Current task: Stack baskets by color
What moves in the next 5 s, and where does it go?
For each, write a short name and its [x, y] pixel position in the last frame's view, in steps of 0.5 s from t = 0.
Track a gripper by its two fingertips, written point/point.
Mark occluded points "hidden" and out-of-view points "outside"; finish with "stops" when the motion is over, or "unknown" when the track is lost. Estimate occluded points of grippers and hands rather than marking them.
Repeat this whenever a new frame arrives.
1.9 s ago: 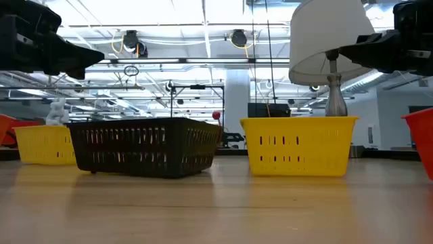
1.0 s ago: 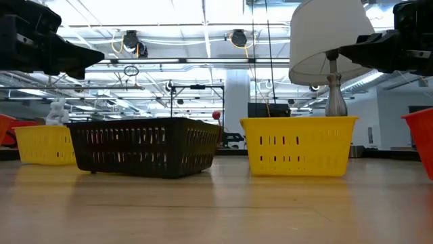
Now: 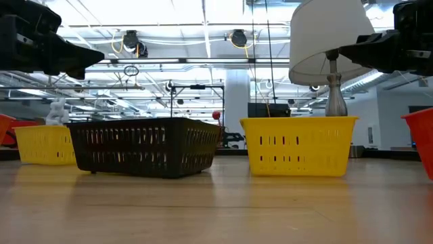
robot's left gripper: [102, 57]/[101, 56] [102, 57]/[101, 56] [102, 57]/[101, 56] [103, 55]/[101, 54] [101, 50]/[100, 48] [91, 9]/[91, 9] outside outside outside outside outside
robot's right gripper: [341, 51]/[341, 51] [341, 51]/[341, 51] [341, 51]/[341, 51] [341, 51]/[341, 51] [341, 51]/[341, 51] [341, 50]/[341, 50] [341, 49]/[341, 49] [341, 48]/[341, 48] [341, 21]/[341, 21] outside outside

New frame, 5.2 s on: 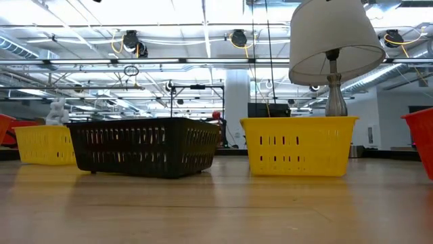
robot's left gripper: outside [140, 15]/[139, 14] [137, 34]/[137, 33] [115, 47]/[114, 46] [51, 67]/[36, 58] outside outside outside outside outside outside
robot's right gripper: outside outside [284, 15]/[284, 15] [299, 35]/[299, 35] [296, 29]/[296, 29] [291, 29]/[291, 29] [288, 20]/[288, 20] [287, 17]/[287, 17] [288, 22]/[288, 22] stops

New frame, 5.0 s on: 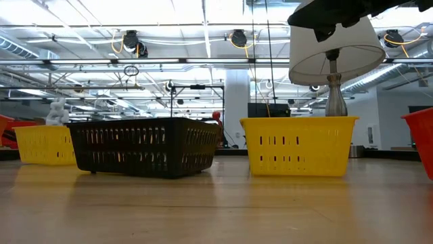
red plastic basket: [2, 128] hidden [7, 60] [43, 27] [75, 17] [106, 13] [108, 30] [104, 52] [99, 75] [99, 97] [99, 107]
robot's left gripper: outside outside outside outside outside outside [125, 23]/[125, 23] [118, 44]/[119, 44] [113, 71]/[113, 71] [118, 96]/[119, 96] [116, 112]/[117, 112]

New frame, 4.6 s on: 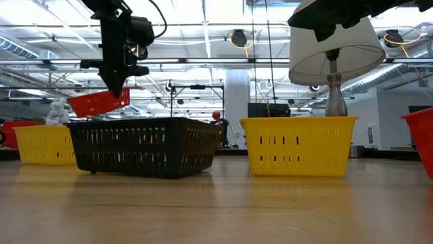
red plastic basket: [99, 102] [99, 109] [99, 116] [99, 123] [97, 125] [94, 133] [91, 143] stops
robot's left gripper: [116, 99]/[117, 99] [118, 113]/[119, 113] [118, 118]/[119, 118] [117, 120]/[117, 120] [114, 120]/[117, 120] [107, 125]/[110, 126] [109, 131]/[112, 132] [110, 117]/[120, 118] [99, 72]/[107, 71] [94, 47]/[96, 42] [101, 45]/[94, 36]
robot's right gripper: [288, 23]/[288, 23] [289, 23]/[289, 23] [291, 33]/[291, 33] stops

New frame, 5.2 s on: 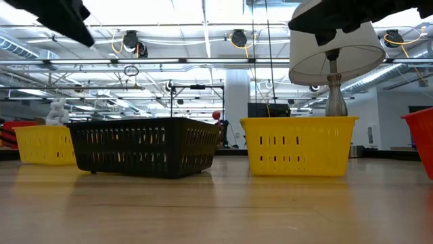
yellow plastic basket: [61, 145] [61, 145] [61, 145] [60, 145] [61, 143] [80, 115] [99, 62] [116, 44] [124, 48] [135, 53] [149, 59]
robot's left gripper: [92, 45]/[79, 36] [59, 82]/[39, 85] [44, 118]/[23, 126] [50, 135]/[34, 142] [59, 138]/[58, 139] [83, 112]/[82, 113] [105, 46]/[104, 46] [122, 27]/[121, 27] [134, 30]/[133, 30] [143, 45]/[143, 45] [156, 50]/[156, 50]
robot's right gripper: [289, 26]/[289, 26] [288, 24]/[288, 24] [288, 24]/[288, 24] [288, 24]/[288, 24] [288, 24]/[288, 24] [284, 35]/[284, 35] stops

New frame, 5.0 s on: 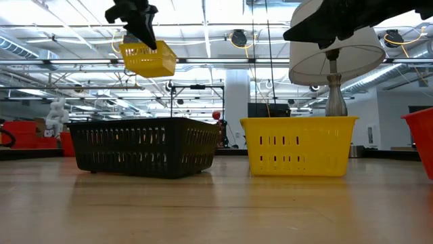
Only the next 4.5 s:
yellow plastic basket: [149, 59] [152, 71] [153, 91] [148, 118] [143, 127] hidden hidden hidden hidden hidden
robot's left gripper: [156, 50]/[156, 50] [161, 57]/[160, 57] [162, 82]/[161, 82] [159, 110]/[158, 110] [153, 124]/[153, 124] [152, 122]/[150, 126] [156, 113]/[155, 116] [160, 73]/[161, 71] [168, 65]/[168, 64] [174, 59]/[172, 55]
robot's right gripper: [284, 37]/[284, 37] [285, 40]/[285, 40] [286, 41]/[286, 41] [287, 44]/[287, 44] [287, 44]/[287, 44] [287, 44]/[287, 44] [283, 50]/[283, 50] [270, 54]/[270, 54] [256, 64]/[256, 64] [260, 75]/[261, 75]

